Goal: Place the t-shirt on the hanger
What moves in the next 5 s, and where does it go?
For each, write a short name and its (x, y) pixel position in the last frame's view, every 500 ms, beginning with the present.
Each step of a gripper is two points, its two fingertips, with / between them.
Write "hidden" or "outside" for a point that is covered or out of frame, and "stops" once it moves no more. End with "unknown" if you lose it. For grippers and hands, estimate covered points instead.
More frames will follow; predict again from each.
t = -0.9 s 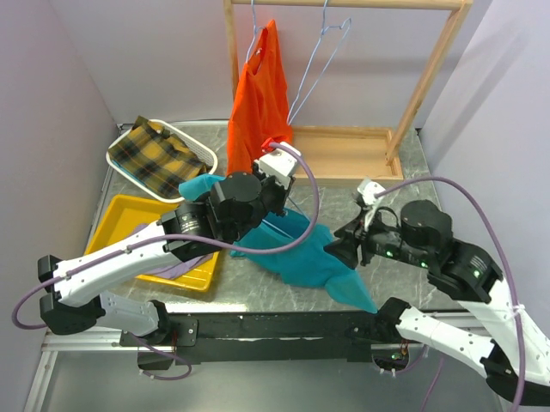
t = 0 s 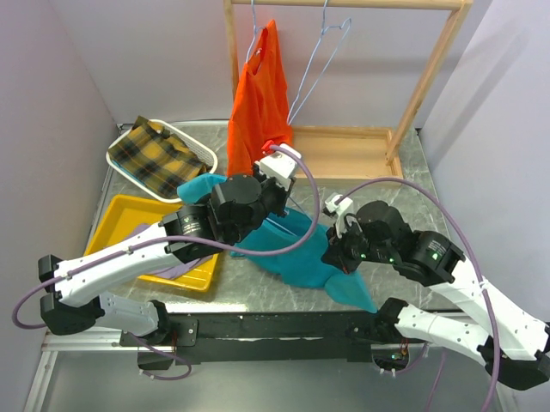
teal t-shirt: (285, 244) (295, 245) (299, 247) (305, 252) (312, 245) (334, 215) (364, 167) (363, 139) (362, 128) (364, 125) (368, 130)
light blue wire hanger: (273, 218) (288, 217) (297, 219) (312, 228) (333, 215) (367, 180) (397, 111) (391, 71) (396, 57) (402, 56) (408, 63)
robot's left gripper: (294, 178)/(294, 178) (290, 163)/(321, 184) (281, 154)/(318, 171) (278, 169)/(309, 180) (298, 174)/(322, 195) (285, 162)/(311, 181) (269, 168)/(295, 185) (256, 176)/(282, 194) stops
robot's right gripper: (323, 257)/(323, 257) (336, 261)/(336, 261) (341, 270)/(341, 270) (347, 273)/(347, 273) (351, 272)/(351, 272) (374, 241)/(374, 241) (391, 170)/(391, 170) (387, 135)/(387, 135) (386, 120)/(386, 120) (392, 115)/(392, 115) (394, 121)/(395, 122)

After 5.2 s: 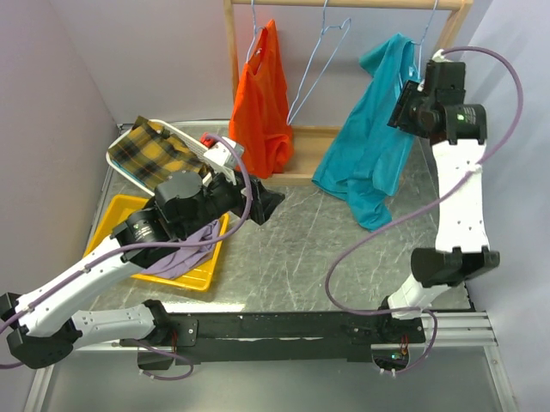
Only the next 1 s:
teal t-shirt: (370, 133) (379, 131) (382, 130)
robot's left gripper: (256, 178)/(283, 195) (256, 181)/(285, 193) (246, 218)/(275, 224)
robot's right gripper: (392, 121)/(410, 127) (386, 146)/(420, 156) (306, 202)/(335, 201)

